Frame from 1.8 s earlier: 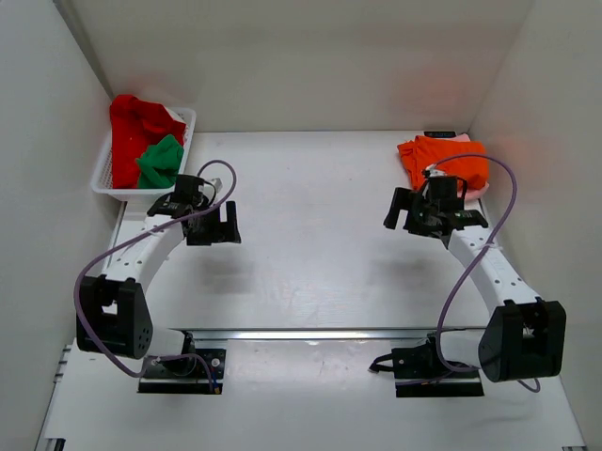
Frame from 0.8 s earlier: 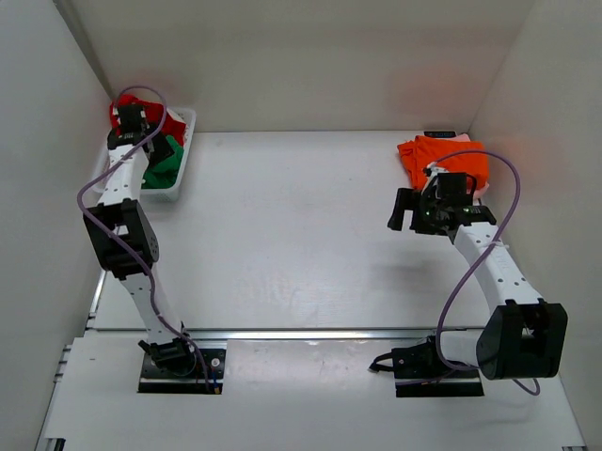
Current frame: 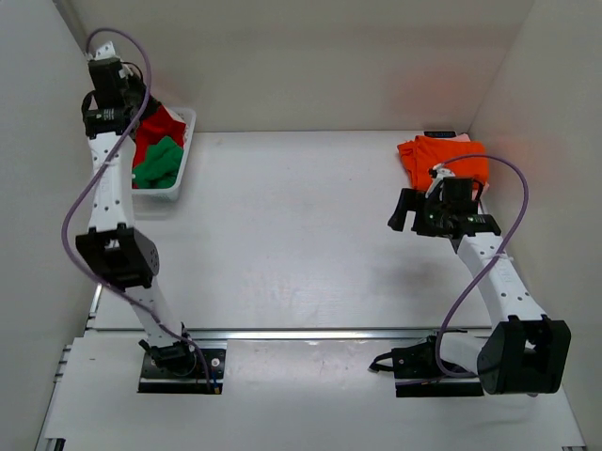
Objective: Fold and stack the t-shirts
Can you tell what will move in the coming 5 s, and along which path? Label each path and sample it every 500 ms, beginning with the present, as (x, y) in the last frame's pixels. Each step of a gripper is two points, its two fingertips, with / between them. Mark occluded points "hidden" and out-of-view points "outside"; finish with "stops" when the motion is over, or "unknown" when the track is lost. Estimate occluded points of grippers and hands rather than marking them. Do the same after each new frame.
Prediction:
green t-shirt: (159, 164) (159, 164) (159, 165) (160, 165) (160, 165) (210, 140) (275, 186) (274, 268) (273, 280) stops
robot's left gripper: (155, 101)/(155, 101) (160, 146)/(179, 132) (172, 156)/(181, 148) (151, 160)/(171, 142) (162, 159)/(162, 159) (172, 92)/(172, 92) (222, 146)/(230, 141) (227, 226)/(242, 218) (230, 278)/(246, 275) (241, 285)/(260, 287) (253, 298)/(272, 298)
robot's right gripper: (390, 222)/(419, 226) (397, 219)/(426, 224) (394, 218)/(423, 223) (391, 218)/(420, 223) (391, 217)/(419, 222) (391, 221)/(419, 226) (391, 217)/(420, 221) (326, 269)/(352, 258) (315, 326)/(325, 317) (316, 326)/(316, 326) (318, 323)/(318, 323)

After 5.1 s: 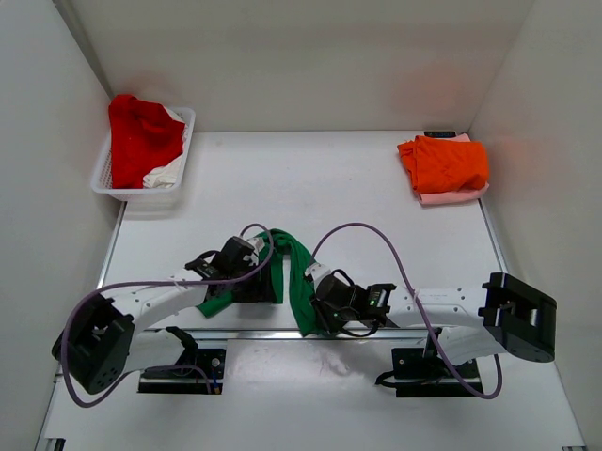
green t-shirt: (274, 281) (274, 280) (275, 243) (262, 214) (275, 211) (278, 216) (291, 222) stops
robot's left gripper: (256, 299)/(275, 299) (267, 295)/(267, 295) (234, 194)/(234, 194) (201, 158)/(201, 158) (176, 127)/(176, 127) (188, 103)/(188, 103) (221, 128)/(244, 121) (251, 258)/(256, 258) (248, 284)/(261, 282) (251, 270)/(264, 267) (256, 263)/(269, 261)
robot's right gripper: (318, 323)/(318, 323) (318, 322)/(318, 322) (351, 244)/(351, 244) (381, 226)/(381, 226) (429, 240)/(429, 240) (417, 240)/(417, 240) (397, 244)/(397, 244) stops

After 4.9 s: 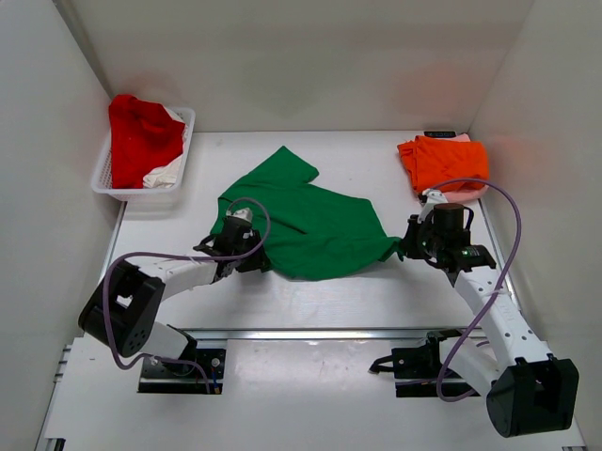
green t-shirt: (294, 224) (294, 224) (294, 224) (294, 224) (295, 224) (302, 220) (292, 232) (284, 241) (284, 237) stops
robot's left gripper: (257, 264)/(268, 261) (251, 267)/(268, 267) (251, 268)/(267, 269) (257, 264)/(271, 267) (263, 267)/(263, 267) (225, 178)/(225, 178) (227, 224)/(227, 224) (240, 258)/(243, 258) (242, 227)/(242, 227) (217, 152)/(217, 152) (223, 168)/(223, 168)
robot's right gripper: (401, 244)/(401, 244) (400, 243)/(400, 243) (399, 243)/(399, 243) (399, 242)/(399, 242) (399, 242)/(399, 242) (409, 226)/(409, 226) (403, 256)/(403, 256) (397, 266)/(397, 266) (393, 262)/(393, 262) (363, 283)/(379, 278) (352, 300)/(361, 296)

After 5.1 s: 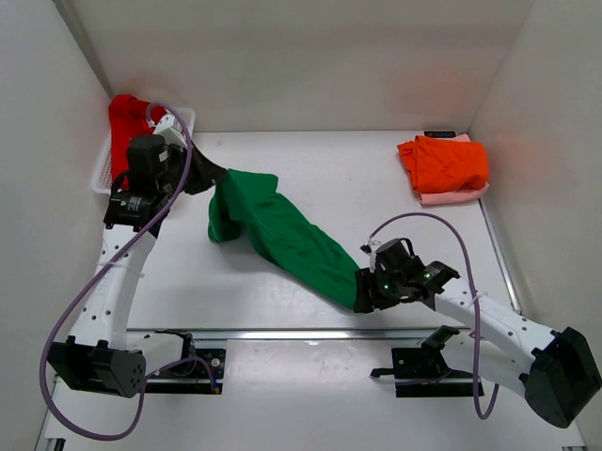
green t-shirt: (282, 236) (282, 236) (283, 235) (293, 200) (258, 177) (270, 198) (295, 137) (296, 158) (303, 226) (308, 245) (309, 238)
robot's left gripper: (224, 171)/(224, 171) (227, 175)/(227, 175) (227, 177)/(227, 177) (205, 119)/(205, 119) (102, 65)/(102, 65) (156, 74)/(156, 74) (158, 69)/(158, 69) (206, 186)/(206, 186) (223, 280)/(223, 280) (224, 255)/(224, 255) (227, 221)/(227, 221)
robot's right gripper: (356, 308)/(366, 305) (352, 310)/(362, 311) (350, 305)/(350, 305) (380, 202)/(380, 202) (457, 114)/(457, 114) (406, 120)/(406, 120) (433, 82)/(433, 82) (397, 192)/(397, 192) (388, 287)/(388, 287) (398, 287)/(398, 287) (403, 281)/(403, 281)

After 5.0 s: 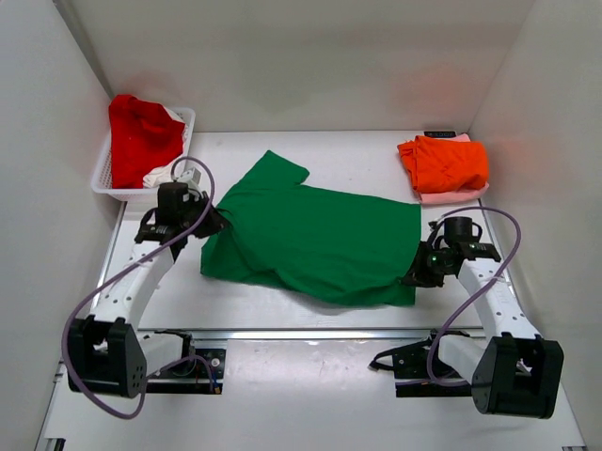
green t-shirt: (309, 238) (309, 235) (309, 236) (308, 235) (303, 234) (295, 235) stops
robot's left gripper: (227, 221)/(227, 221) (232, 204)/(232, 204) (215, 191)/(230, 184) (234, 262)/(246, 259) (228, 274)/(238, 272) (217, 254)/(228, 251) (226, 173)/(240, 168) (219, 154)/(237, 147) (230, 172)/(248, 168) (238, 173)/(238, 173) (240, 170)/(240, 170)
robot's right gripper: (403, 281)/(403, 281) (409, 274)/(409, 274) (414, 257)/(431, 263) (383, 273)/(394, 276) (379, 266)/(388, 269) (374, 237)/(387, 239) (378, 196)/(401, 201) (383, 181)/(405, 187) (383, 182)/(404, 188) (380, 185)/(401, 191) (381, 187)/(381, 187)

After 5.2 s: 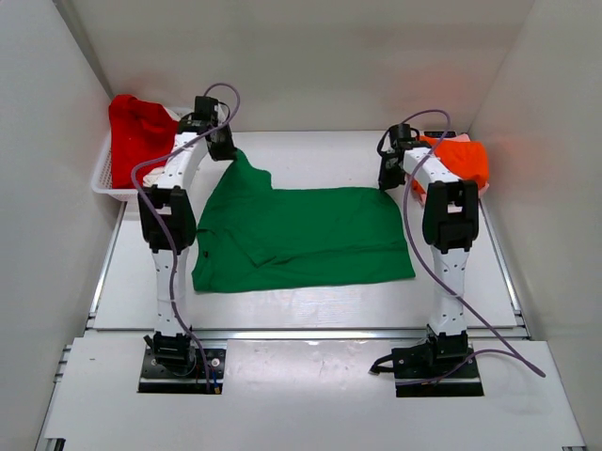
green t-shirt: (295, 233) (303, 245) (303, 250) (303, 252) (303, 254) (303, 253) (306, 249) (309, 231) (310, 233) stops
robot's left gripper: (235, 157)/(235, 157) (223, 210)/(223, 210) (214, 223)/(214, 223) (215, 239)/(215, 239) (215, 248)/(218, 247) (236, 231)/(241, 229) (251, 245)/(257, 243) (270, 177)/(275, 175) (268, 175)/(275, 173) (274, 279)/(288, 279) (297, 310)/(311, 309)
robot's right gripper: (382, 187)/(382, 187) (398, 202)/(398, 202) (393, 222)/(393, 222) (394, 231)/(394, 231) (399, 237)/(401, 238) (403, 218)/(406, 218) (377, 251)/(381, 251) (337, 287)/(340, 287) (351, 290)/(355, 290) (365, 291)/(381, 292) (363, 301)/(366, 301)

